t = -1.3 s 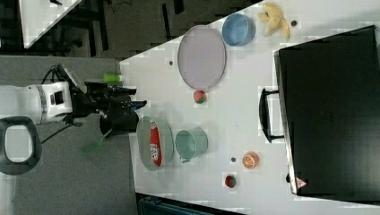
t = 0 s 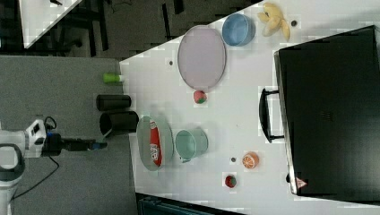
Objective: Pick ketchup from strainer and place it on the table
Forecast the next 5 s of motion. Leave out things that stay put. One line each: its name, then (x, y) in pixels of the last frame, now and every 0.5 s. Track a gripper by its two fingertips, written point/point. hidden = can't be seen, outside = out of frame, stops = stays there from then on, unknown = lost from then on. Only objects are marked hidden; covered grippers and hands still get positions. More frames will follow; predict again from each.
red ketchup bottle: (155, 142) (155, 142) (155, 142) (155, 142) (151, 141) (141, 138) (130, 135) (142, 116) (161, 92) (181, 76) (204, 94)
black robot gripper: (107, 145)/(101, 144) (125, 150)/(120, 150) (142, 154)/(137, 154) (153, 154)/(149, 153) (158, 154)/(153, 152) (148, 151)/(142, 150) (138, 149)/(132, 147) (151, 132)/(144, 130) (170, 110)/(163, 109) (190, 96)/(183, 95) (213, 112)/(205, 110)

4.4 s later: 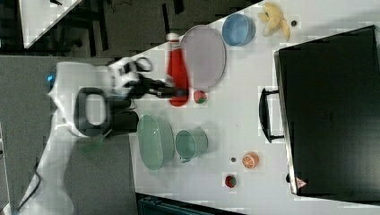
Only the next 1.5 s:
red ketchup bottle: (177, 72) (199, 91) (222, 109) (227, 114)
black robot gripper: (186, 93)/(178, 92) (208, 109)/(201, 107) (231, 124)/(223, 122) (228, 122)/(215, 118)

